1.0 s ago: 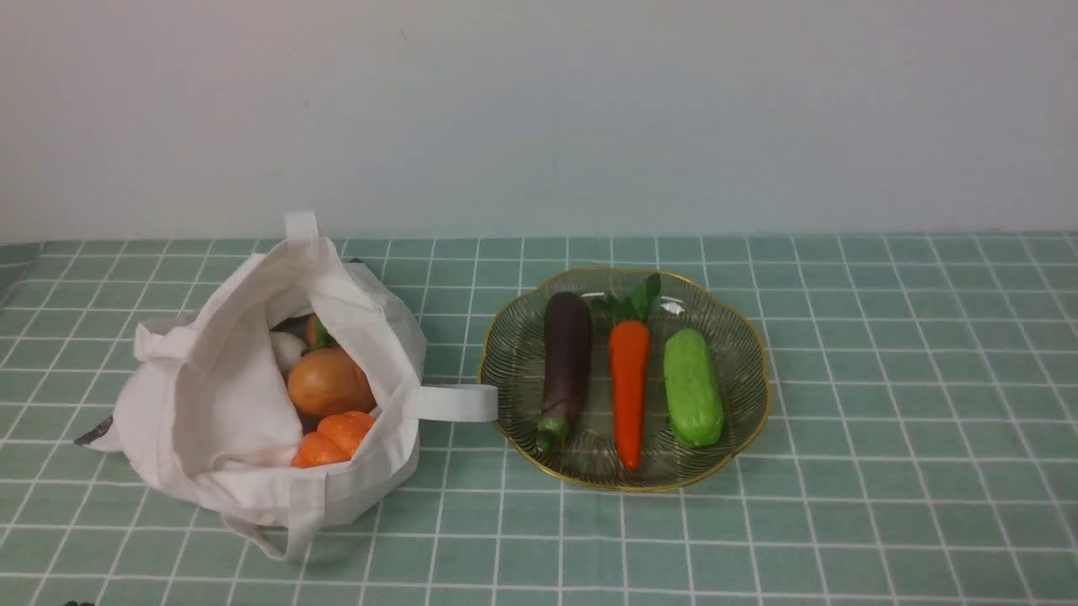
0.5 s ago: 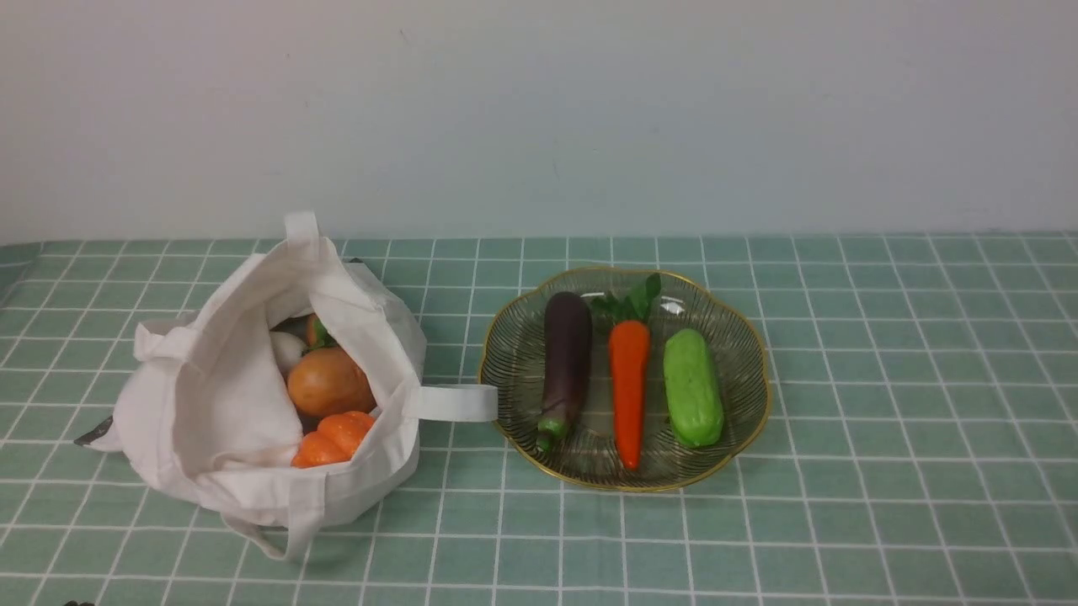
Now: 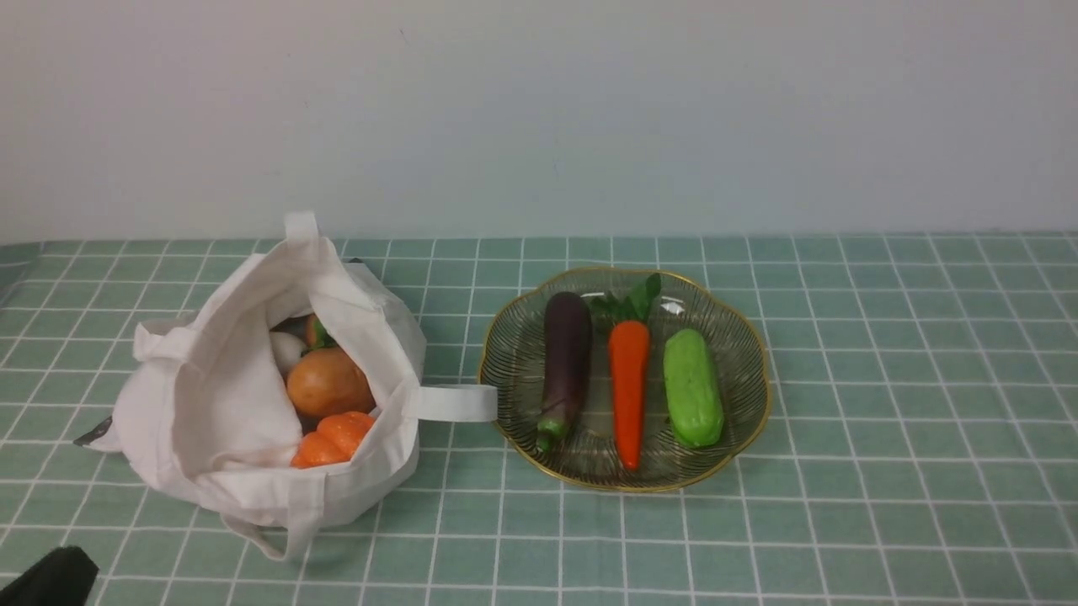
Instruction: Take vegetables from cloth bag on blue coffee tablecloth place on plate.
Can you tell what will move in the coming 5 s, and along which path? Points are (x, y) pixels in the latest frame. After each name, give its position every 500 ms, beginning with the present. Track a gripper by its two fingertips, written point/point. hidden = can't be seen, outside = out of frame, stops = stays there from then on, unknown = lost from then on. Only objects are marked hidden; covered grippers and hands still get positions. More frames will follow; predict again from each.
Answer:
brown potato: (330, 385) (330, 385) (330, 385) (330, 385) (330, 389) (327, 396) (291, 353) (433, 340) (520, 394) (580, 414) (577, 404)
purple eggplant: (564, 367) (564, 367) (564, 367) (564, 367) (564, 367) (564, 367) (564, 367) (564, 367) (560, 364) (561, 351) (563, 345)
robot's left gripper: (78, 569)/(78, 569) outside (281, 395)/(281, 395) (316, 367)/(320, 368) (296, 349)/(354, 372) (298, 381)/(344, 402) (250, 343)/(306, 361) (378, 333)/(435, 361) (574, 352)/(627, 379) (564, 339)/(635, 371) (288, 81)/(288, 81)

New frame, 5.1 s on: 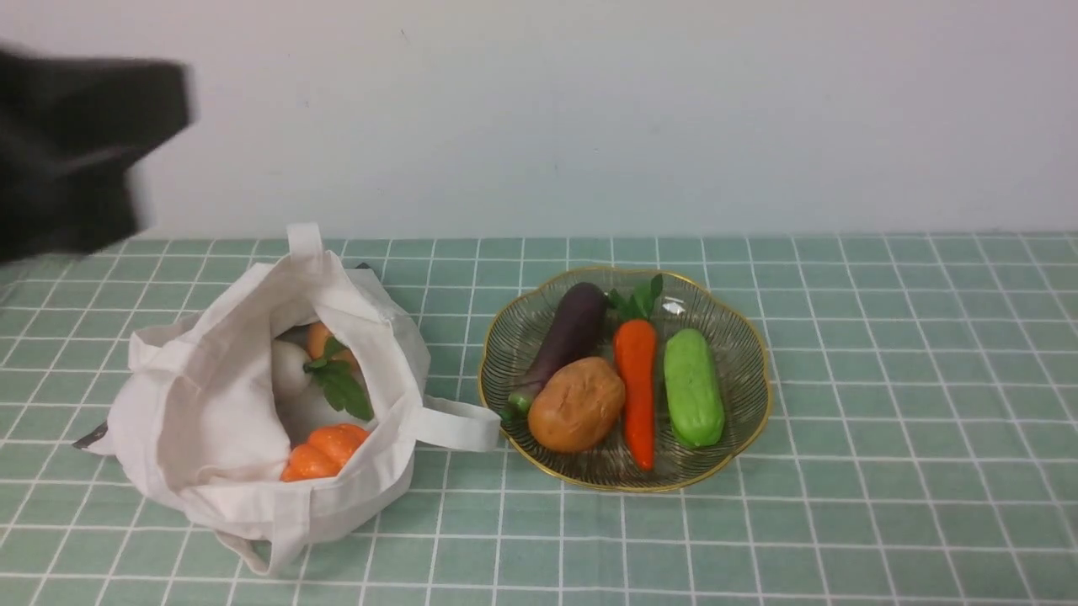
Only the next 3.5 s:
robot's left gripper: (191, 89)/(191, 89) outside outside (78, 601)/(78, 601) outside stops

